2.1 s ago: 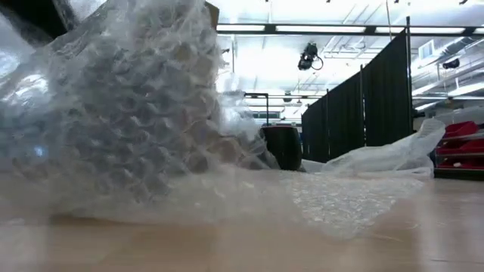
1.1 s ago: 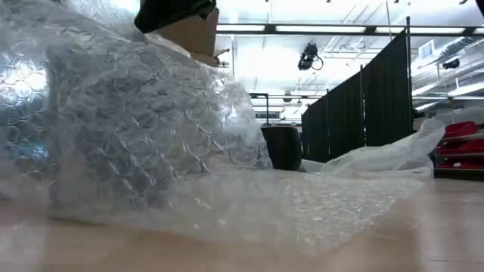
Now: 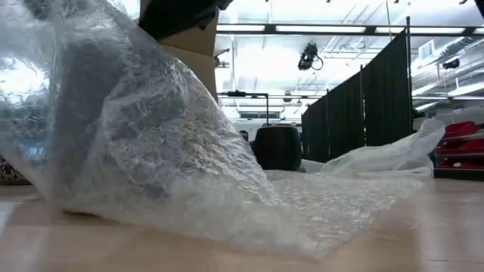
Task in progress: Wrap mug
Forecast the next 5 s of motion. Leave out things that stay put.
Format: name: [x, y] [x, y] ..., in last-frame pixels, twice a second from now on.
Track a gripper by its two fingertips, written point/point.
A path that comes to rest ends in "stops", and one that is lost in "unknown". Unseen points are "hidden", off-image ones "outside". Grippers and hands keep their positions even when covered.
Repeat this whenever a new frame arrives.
gray mug: [119, 124] [132, 111] [123, 121] [118, 125] [117, 126] stops
clear bubble wrap sheet: [159, 136] [165, 127] [160, 134] [159, 139] [159, 143] [159, 147] [155, 147] [151, 147] [151, 147] [151, 136] [151, 136]
left gripper: [47, 21]/[64, 14] [73, 18]/[82, 12] [70, 24]/[79, 17] outside outside outside outside outside outside outside outside
right gripper: [125, 49]/[135, 57] [128, 37]/[138, 45] [113, 36]/[123, 43] [103, 39]/[115, 47] [95, 42]/[108, 51] [87, 45]/[102, 54] [87, 42]/[102, 49] [95, 42]/[110, 49] [102, 34]/[117, 42] [102, 15]/[117, 21] [108, 32]/[123, 39]

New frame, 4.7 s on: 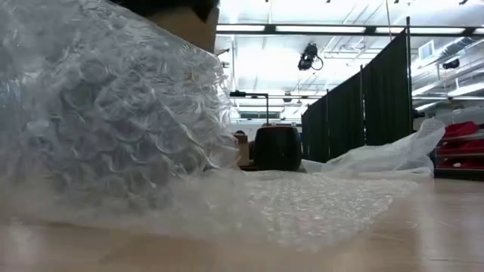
gray mug: [115, 127] [115, 127] [115, 127] [115, 127] [115, 127] [115, 127] [116, 127] [120, 127] [133, 128] [143, 128] [148, 128]
clear bubble wrap sheet: [151, 136] [151, 136] [151, 139] [154, 144] [155, 145] [156, 144] [159, 143] [158, 146] [161, 145] [165, 143] [173, 140]
left gripper: outside outside outside outside outside [9, 13]/[17, 6] outside [21, 13]/[29, 5] [48, 23]/[61, 14] [64, 32]/[79, 22] [65, 36]/[79, 26]
right gripper: [110, 23]/[125, 29] [107, 38]/[122, 46] [118, 54]/[132, 61] [136, 75]/[148, 81] [142, 79]/[152, 85] [142, 79]/[153, 85] [144, 79]/[155, 85] [151, 80]/[160, 85] [166, 81]/[176, 86] [177, 81]/[188, 85] [179, 75]/[190, 79]

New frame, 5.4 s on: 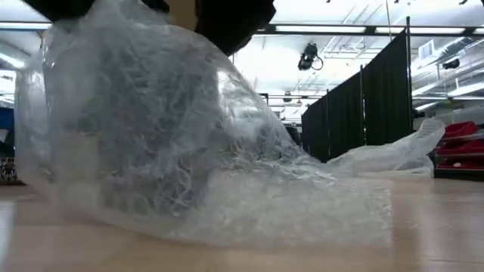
gray mug: [153, 127] [154, 127] [155, 127] [153, 127] [150, 127] [153, 127] [156, 126] [164, 126] stops
clear bubble wrap sheet: [174, 142] [180, 142] [183, 142] [183, 140] [183, 140] [186, 141] [189, 141] [190, 139] [191, 138] [200, 138] [197, 138]
left gripper: [77, 34]/[91, 24] [93, 42]/[105, 34] [105, 46]/[116, 39] [99, 49]/[109, 42] [83, 54]/[92, 47] [87, 50]/[96, 43] [91, 45]/[103, 36] [102, 34]/[117, 22] [106, 49]/[122, 36] [82, 20]/[102, 23] [102, 57]/[117, 45]
right gripper: [185, 79]/[196, 83] [169, 37]/[180, 44] [160, 21]/[172, 29] [160, 46]/[171, 52] [155, 59]/[166, 64] [166, 66]/[177, 71] [177, 72]/[189, 78] [194, 76]/[205, 80] [201, 77]/[213, 82] [202, 77]/[213, 82] [193, 70]/[204, 74]

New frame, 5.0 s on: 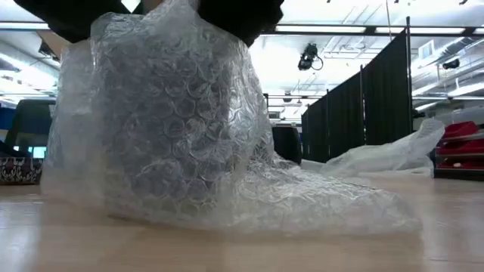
gray mug: [165, 128] [165, 128] [165, 128] [165, 128] [187, 125] [182, 128] [183, 129] [185, 129] [188, 130] [203, 127] [209, 130]
clear bubble wrap sheet: [197, 138] [197, 138] [197, 138] [197, 138] [212, 136] [221, 139] [223, 139] [223, 138] [225, 138] [236, 134] [246, 139]
left gripper: [102, 57]/[117, 45] [93, 40]/[113, 34] [83, 24]/[110, 23] [125, 29]/[147, 19] [121, 74]/[140, 57] [130, 96]/[142, 81] [127, 89]/[138, 74] [121, 72]/[132, 57] [91, 48]/[113, 34] [57, 157]/[104, 110] [93, 154]/[130, 122]
right gripper: [193, 70]/[204, 74] [195, 73]/[207, 77] [198, 76]/[209, 80] [200, 77]/[212, 82] [225, 79]/[236, 83] [220, 78]/[231, 82] [222, 73]/[232, 78] [225, 68]/[236, 73] [224, 72]/[234, 76] [236, 70]/[246, 74] [238, 74]/[248, 78]

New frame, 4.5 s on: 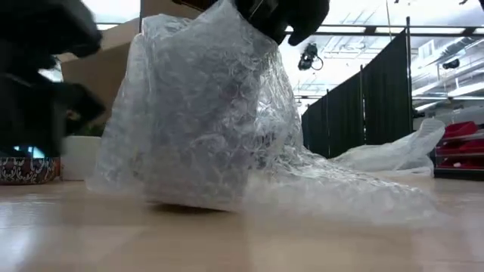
gray mug: [203, 127] [209, 130] [215, 132] [219, 134] [221, 135] [225, 136] [225, 136] [225, 136] [228, 136] [231, 137] [235, 138]
clear bubble wrap sheet: [236, 134] [246, 139] [256, 144] [265, 147] [266, 148] [269, 149] [270, 144] [269, 146] [270, 150] [271, 152] [275, 156]
left gripper: [57, 157]/[104, 110] [93, 154]/[130, 122] [130, 151]/[155, 133] [152, 131]/[171, 127] [150, 76]/[167, 76] [185, 71]/[192, 64] [188, 72]/[195, 65] [189, 73]/[197, 65] [191, 72]/[200, 65] [195, 72]/[204, 65] [200, 75]/[207, 69]
right gripper: [236, 70]/[246, 74] [238, 74]/[248, 78] [239, 78]/[250, 82] [241, 82]/[252, 85] [244, 83]/[255, 85] [244, 82]/[254, 84] [237, 55]/[247, 59] [237, 64]/[247, 67] [229, 69]/[239, 72] [214, 52]/[222, 56] [224, 75]/[233, 78]

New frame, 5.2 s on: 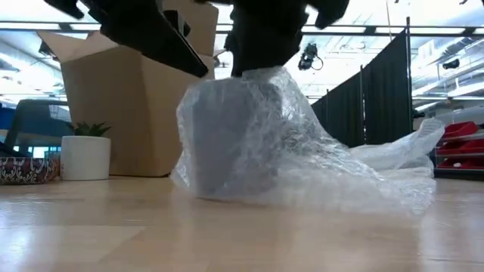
gray mug: [236, 139] [241, 141] [242, 141] [244, 141] [247, 141] stops
clear bubble wrap sheet: [276, 157] [280, 157] [281, 157] stops
left gripper: [202, 77]/[209, 71] [210, 91]/[217, 86] [200, 89]/[209, 83] [175, 55]/[183, 49] [150, 21]/[157, 15] outside outside outside outside outside outside
right gripper: [234, 94]/[244, 97] [242, 102]/[251, 104] [231, 87]/[240, 89] [235, 87]/[244, 89] [240, 87]/[248, 89] [236, 102]/[246, 104] [228, 89]/[237, 91] [224, 70]/[232, 74] [224, 69]/[232, 74] [226, 73]/[233, 78] [236, 91]/[245, 93]

